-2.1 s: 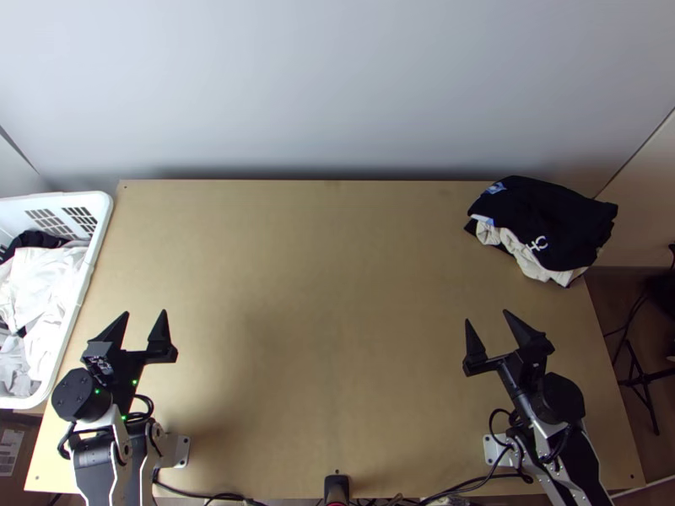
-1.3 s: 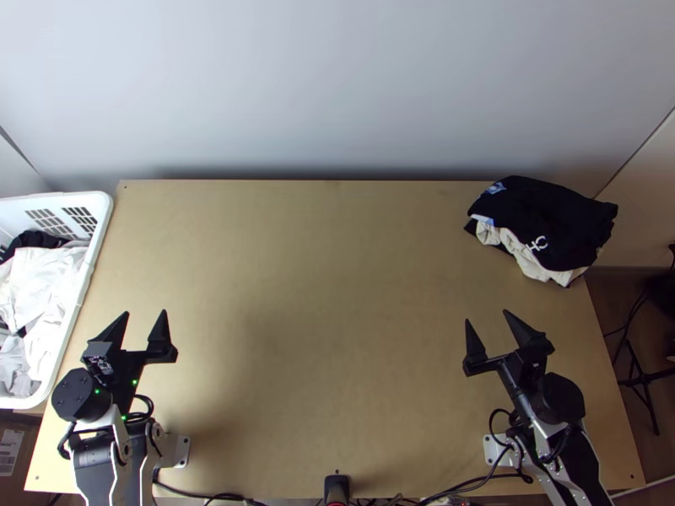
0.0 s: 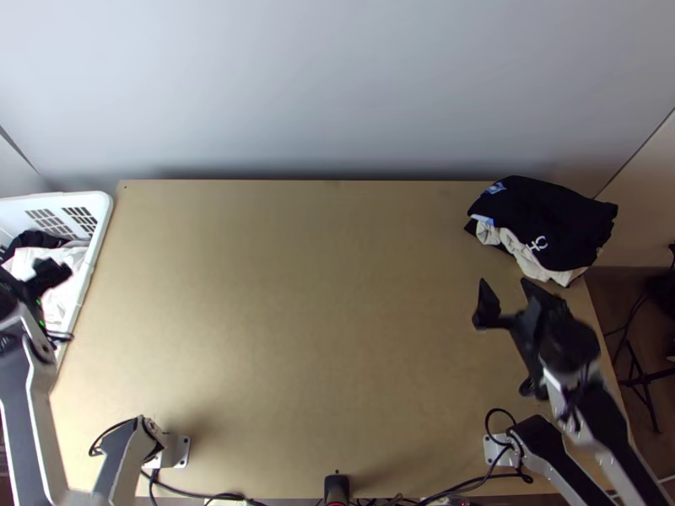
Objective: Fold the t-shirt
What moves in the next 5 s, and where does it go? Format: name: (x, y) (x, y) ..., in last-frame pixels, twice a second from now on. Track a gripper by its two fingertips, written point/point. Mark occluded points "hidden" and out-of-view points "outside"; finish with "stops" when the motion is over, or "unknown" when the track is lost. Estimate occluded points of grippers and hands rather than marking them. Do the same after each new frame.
white printed t-shirt: (40, 299) (40, 299) (40, 299) (37, 299) (35, 299) (32, 279) (57, 266) (172, 268) (270, 277) (302, 314) (333, 351)
robot's left gripper: outside/(39, 258) outside/(15, 262) outside/(25, 287) (33, 324)/(57, 305) (44, 303)/(44, 303) outside outside (125, 81)/(125, 81) (354, 231)/(354, 231) (450, 367)/(470, 411) (408, 307)/(437, 359)
robot's right gripper: (478, 278)/(522, 277) (490, 245)/(536, 249) (490, 269)/(539, 267) (487, 279)/(536, 274) (487, 282)/(535, 277) (488, 269)/(537, 266) (496, 266)/(547, 262) (505, 266)/(557, 263) (519, 267)/(572, 268) (527, 283)/(581, 285) (512, 293)/(564, 290)

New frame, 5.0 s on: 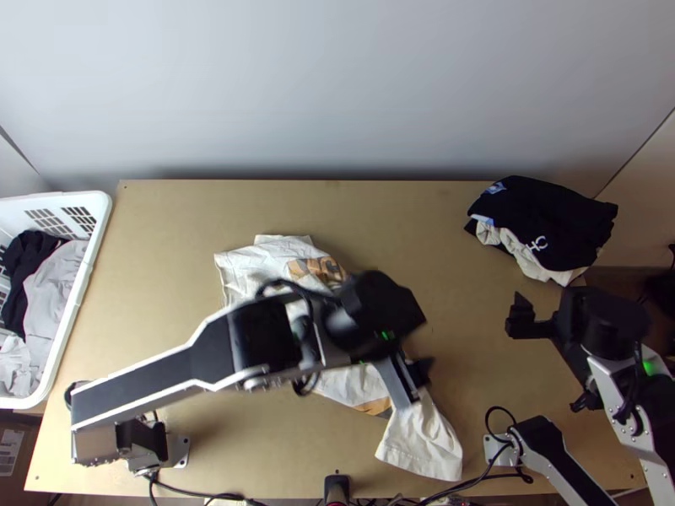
white printed t-shirt: (333, 351) (333, 351) (333, 351) (333, 351) (333, 351) (333, 351) (333, 351) (334, 350) (334, 348) (327, 323) (317, 297)
robot's left gripper: (408, 307)/(437, 359) (297, 232)/(333, 263) (206, 250)/(246, 269) (173, 293)/(213, 309) (172, 318)/(210, 334) (177, 322)/(214, 339) (200, 329)/(233, 349) (237, 339)/(262, 366) (260, 355)/(277, 379) (275, 348)/(276, 349) (210, 261)/(211, 261)
robot's right gripper: (512, 293)/(564, 290) (450, 305)/(490, 283) (371, 292)/(400, 265) (309, 298)/(331, 275) (296, 297)/(316, 278) (302, 289)/(322, 272) (305, 295)/(313, 288) (309, 288)/(309, 288) (312, 279)/(312, 279) (319, 256)/(319, 256) (370, 184)/(370, 184)

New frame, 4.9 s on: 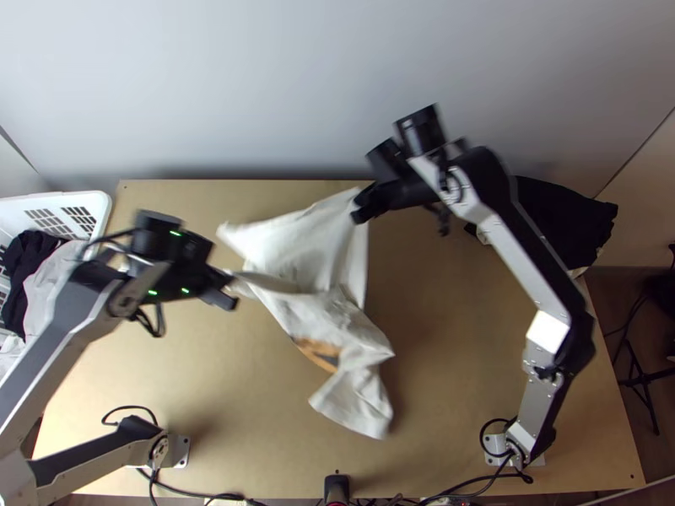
white printed t-shirt: (321, 298) (305, 290) (289, 282) (280, 266) (282, 249) (290, 251) (289, 251) (290, 252) (290, 252) (295, 246) (312, 229)
robot's left gripper: (228, 278)/(228, 278) (142, 205)/(143, 205) (149, 225)/(149, 225) (156, 181)/(157, 181) (164, 151)/(178, 154) (207, 223)/(240, 239) (266, 305)/(289, 332) (284, 306)/(306, 332) (297, 310)/(307, 321) (296, 296)/(296, 296) (205, 196)/(205, 196)
robot's right gripper: (355, 199)/(355, 199) (434, 157)/(434, 157) (447, 240)/(447, 239) (451, 226)/(451, 226) (446, 206)/(446, 206) (435, 217)/(435, 217) (431, 225)/(431, 225) (433, 231)/(433, 231) (437, 232)/(437, 232) (444, 225)/(444, 225) (470, 184)/(471, 184)

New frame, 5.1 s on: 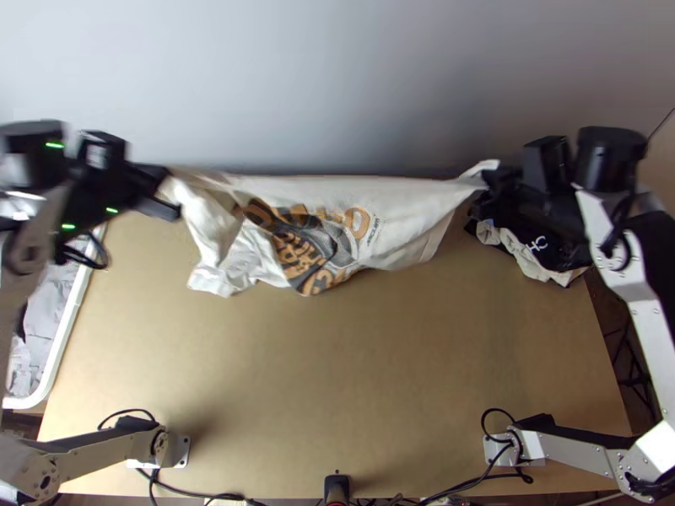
white printed t-shirt: (316, 225) (298, 197) (290, 230) (310, 280) (347, 290) (354, 276) (354, 268) (352, 274) (352, 280) stops
robot's left gripper: (171, 171)/(171, 171) (8, 100)/(8, 100) outside outside (167, 191)/(167, 191) (214, 152)/(214, 152) (237, 144)/(237, 144) (216, 142)/(239, 146) (212, 194)/(241, 206) (250, 299)/(271, 320) (272, 356)/(285, 382)
robot's right gripper: (481, 171)/(482, 171) (552, 135)/(553, 135) (661, 123)/(661, 123) (613, 183)/(614, 183) (498, 191)/(499, 191) (481, 173)/(481, 173) (473, 173)/(473, 173) (455, 183)/(489, 175) (464, 191)/(503, 182) (471, 228)/(514, 217) (466, 254)/(509, 240)

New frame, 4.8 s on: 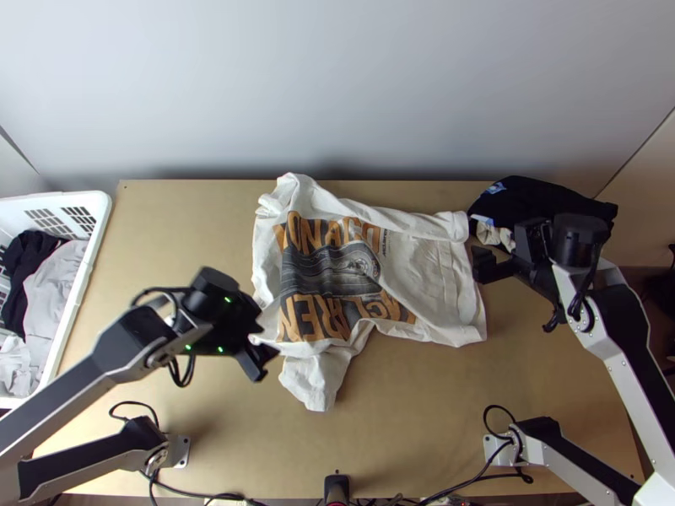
white printed t-shirt: (352, 280) (352, 280) (352, 280) (352, 279) (352, 276) (350, 272) (342, 262) (327, 253) (337, 241) (317, 217) (312, 208)
robot's left gripper: (262, 332)/(279, 356) (282, 366)/(294, 392) (297, 379)/(303, 396) (294, 372)/(294, 372) (271, 345)/(271, 345) (253, 333)/(253, 333) (224, 297)/(224, 297) (182, 248)/(182, 248) (127, 187)/(127, 187) (79, 149)/(79, 149) outside
robot's right gripper: (469, 247)/(511, 235) (467, 259)/(508, 244) (469, 270)/(511, 254) (460, 311)/(495, 291) (459, 347)/(492, 328) (466, 341)/(476, 334) (474, 304)/(474, 303) (490, 262)/(490, 261) (518, 210)/(518, 210) (551, 156)/(551, 155) (626, 102)/(626, 102)

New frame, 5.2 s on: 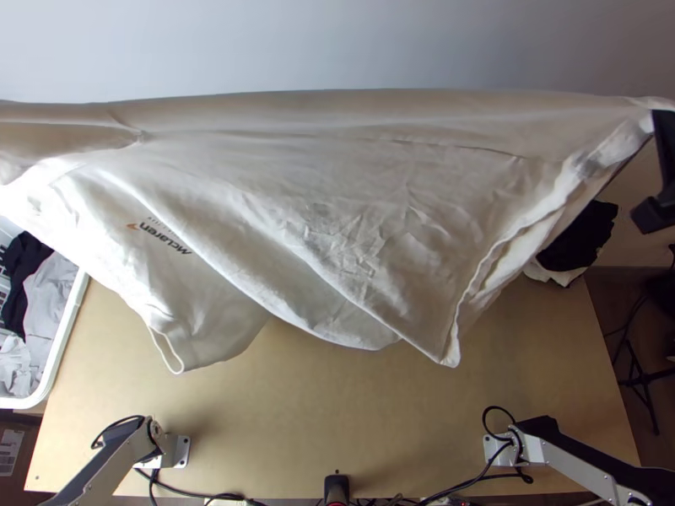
white printed t-shirt: (316, 210) (319, 229) (321, 283) (314, 322) (316, 325) (326, 317) (323, 309) (321, 305) stops
robot's left gripper: outside outside outside outside (130, 232)/(130, 232) (186, 209)/(186, 209) (210, 197)/(210, 197) (223, 198)/(223, 198) (236, 202)/(236, 202) stops
robot's right gripper: (658, 97)/(658, 97) outside outside (667, 217)/(667, 217) (504, 231)/(504, 231) (470, 200)/(470, 200) (452, 196)/(452, 196) (442, 201)/(442, 201) (439, 207)/(451, 207) (434, 225)/(453, 226) (431, 233)/(438, 233)

